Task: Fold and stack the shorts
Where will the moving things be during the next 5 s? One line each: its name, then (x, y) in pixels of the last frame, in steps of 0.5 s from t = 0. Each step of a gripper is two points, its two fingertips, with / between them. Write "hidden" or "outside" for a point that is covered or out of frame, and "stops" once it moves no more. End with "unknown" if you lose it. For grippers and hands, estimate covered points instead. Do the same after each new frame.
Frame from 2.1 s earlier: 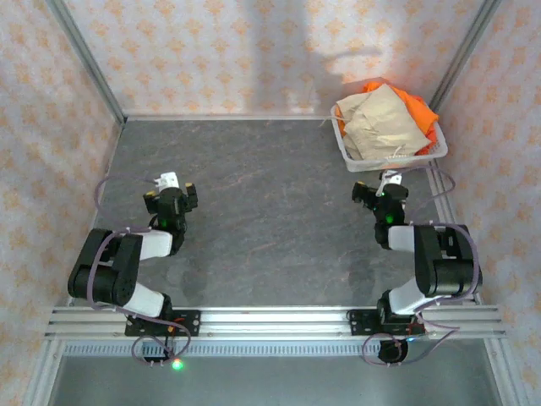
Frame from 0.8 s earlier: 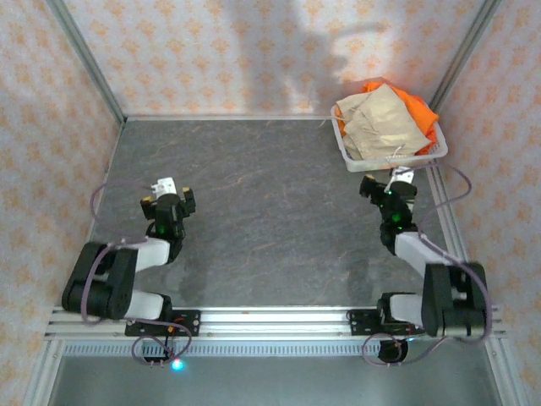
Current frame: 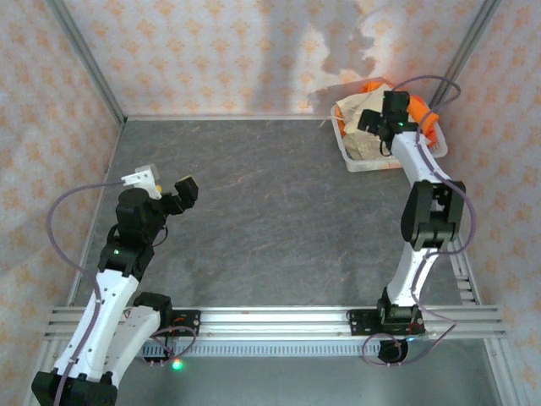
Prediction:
beige drawstring shorts: (380, 124) (380, 124) (380, 124) (369, 119) (286, 121) (232, 168) (265, 189) (268, 190) stops
robot's left gripper: (160, 186)/(189, 178) (182, 199)/(210, 195) (181, 201)/(209, 195) (181, 199)/(208, 192) (181, 194)/(208, 186) (167, 188)/(194, 181) (175, 191)/(199, 179) (198, 209)/(219, 194) (202, 211)/(223, 196) (201, 212)/(222, 198) (203, 212)/(221, 201)
robot's right gripper: (367, 120)/(393, 127) (347, 118)/(364, 123) (357, 126)/(357, 126) (363, 92)/(363, 92) (267, 65)/(267, 65) (267, 111)/(267, 111) (305, 140)/(330, 134) (299, 206)/(322, 203) (292, 228)/(309, 228) (301, 227)/(301, 227) (314, 217)/(314, 217)

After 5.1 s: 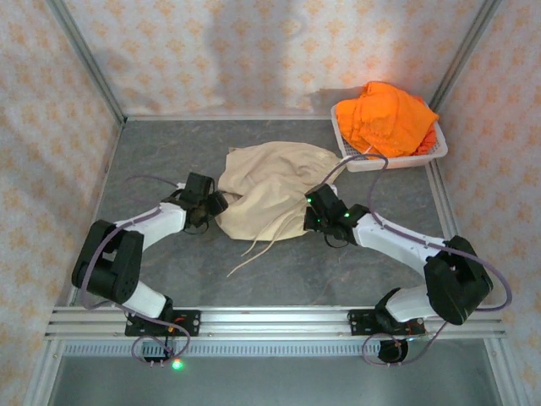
beige drawstring shorts: (273, 189) (274, 188) (267, 191) (258, 194) (249, 198) (249, 198) (249, 198) (248, 191) (249, 188) (249, 185) (249, 178)
robot's left gripper: (205, 214)/(221, 204) (217, 202)/(217, 202) (188, 136)/(188, 136) (155, 115)/(155, 115) (168, 215)/(187, 205) (172, 231)/(196, 215) (180, 232)/(204, 215) (180, 233)/(204, 216) (184, 244)/(204, 228) (203, 232)/(203, 232) (199, 189)/(199, 189)
robot's right gripper: (314, 217)/(314, 217) (315, 218)/(315, 218) (310, 154)/(310, 154) (305, 108)/(305, 108) (304, 197)/(323, 197) (305, 201)/(328, 202) (302, 182)/(319, 187) (303, 156)/(304, 157) (300, 151)/(322, 156) (314, 171)/(336, 175) (316, 187)/(338, 191)

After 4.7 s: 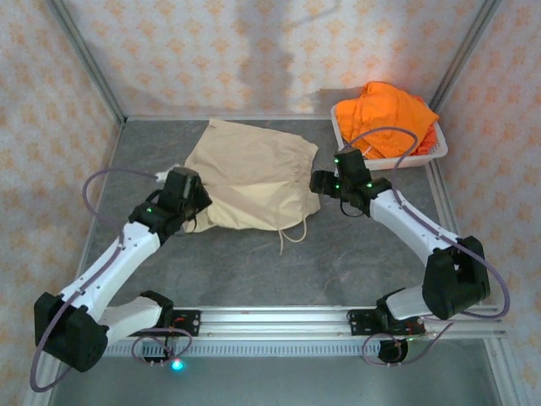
beige drawstring shorts: (249, 178) (249, 178) (249, 178) (249, 178) (249, 178) (249, 178) (247, 174) (243, 173) (241, 171) (238, 170) (236, 167)
robot's left gripper: (201, 196)/(201, 196) (199, 185)/(199, 185) (180, 191)/(197, 177) (177, 225)/(190, 211) (184, 216)/(192, 206) (188, 209)/(194, 203) (189, 198)/(189, 198) (180, 178)/(180, 178) (181, 185)/(181, 185) (181, 187)/(181, 187) (182, 190)/(182, 190)
robot's right gripper: (316, 181)/(338, 185) (313, 196)/(333, 200) (314, 207)/(329, 216) (314, 204)/(326, 214) (315, 205)/(327, 214) (315, 207)/(327, 217) (313, 208)/(322, 220) (302, 212)/(307, 222) (293, 211)/(297, 220) (288, 203)/(292, 211) (282, 201)/(287, 209)

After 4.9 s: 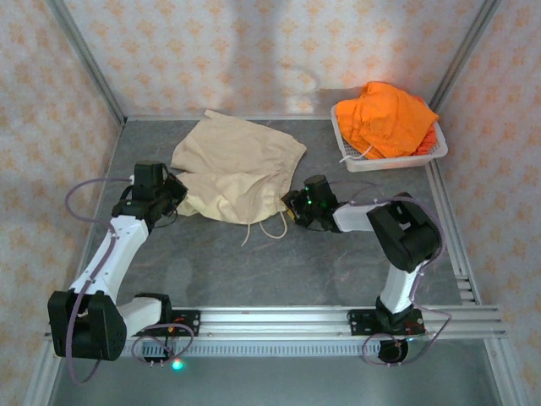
beige drawstring shorts: (237, 168) (234, 162) (233, 158) (240, 164) (236, 155) (235, 128) (244, 190) (244, 187) (235, 177) (239, 167) (245, 167)
robot's left gripper: (181, 189)/(181, 189) (182, 191)/(182, 191) (153, 148)/(153, 148) (163, 202)/(163, 202) (158, 134)/(158, 134) (126, 122)/(126, 122) (152, 226)/(152, 226) (146, 190)/(146, 190) (176, 126)/(176, 126) (211, 103)/(211, 103) (224, 105)/(230, 102)
robot's right gripper: (283, 201)/(288, 211) (280, 199)/(280, 199) (299, 152)/(299, 152) (313, 191)/(313, 191) (303, 120)/(303, 120) (314, 99)/(314, 99) (306, 232)/(306, 232) (302, 222)/(302, 222) (302, 209)/(302, 209) (309, 196)/(309, 196) (317, 181)/(325, 193)

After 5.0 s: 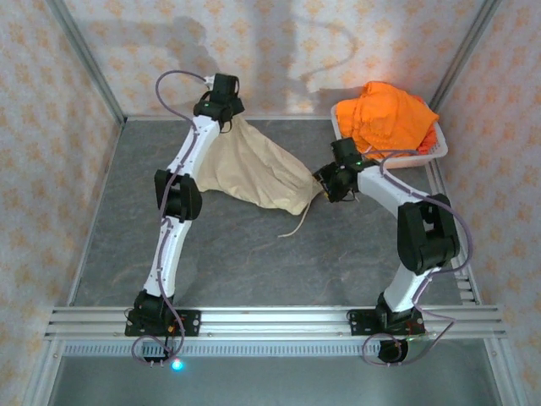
beige drawstring shorts: (245, 167) (249, 169) (249, 169) (249, 182) (247, 191) (244, 196) (241, 199) (238, 200) stops
robot's left gripper: (224, 105)/(231, 102) (206, 106)/(233, 95) (203, 168)/(226, 153) (203, 186)/(223, 171) (184, 225)/(207, 207) (191, 208)/(213, 190) (192, 226)/(212, 208) (184, 224)/(205, 205) stops
robot's right gripper: (317, 180)/(325, 193) (298, 157)/(316, 178) (264, 186)/(283, 203) (273, 193)/(292, 209) (290, 216)/(315, 229) (279, 178)/(304, 187) (275, 185)/(299, 194) (296, 174)/(324, 180) (297, 194)/(317, 201) (288, 193)/(301, 199) (296, 197)/(297, 197)

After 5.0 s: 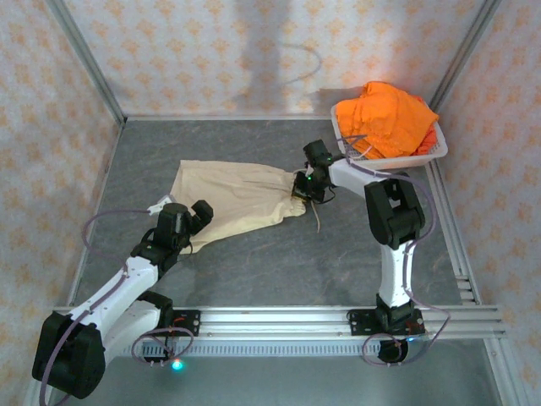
beige drawstring shorts: (234, 200) (273, 205) (292, 207) (304, 209) (300, 209) (278, 210) (266, 211) (264, 211) (258, 213) (249, 214) (248, 215)
robot's left gripper: (183, 224)/(204, 207) (182, 223)/(204, 205) (183, 222)/(204, 205) (242, 197)/(265, 184) (274, 217)/(297, 206) (232, 218)/(256, 205) (219, 220)/(244, 208) (219, 220)/(244, 208) (214, 220)/(240, 208) (205, 215)/(231, 203) (203, 212)/(228, 201)
robot's right gripper: (296, 197)/(297, 197) (336, 186)/(338, 186) (339, 174)/(341, 174) (363, 198)/(364, 198) (363, 202)/(364, 202) (346, 207)/(348, 207) (329, 204)/(348, 210) (329, 214)/(348, 229) (319, 216)/(325, 220) (314, 229)/(318, 232) (306, 248)/(307, 249)

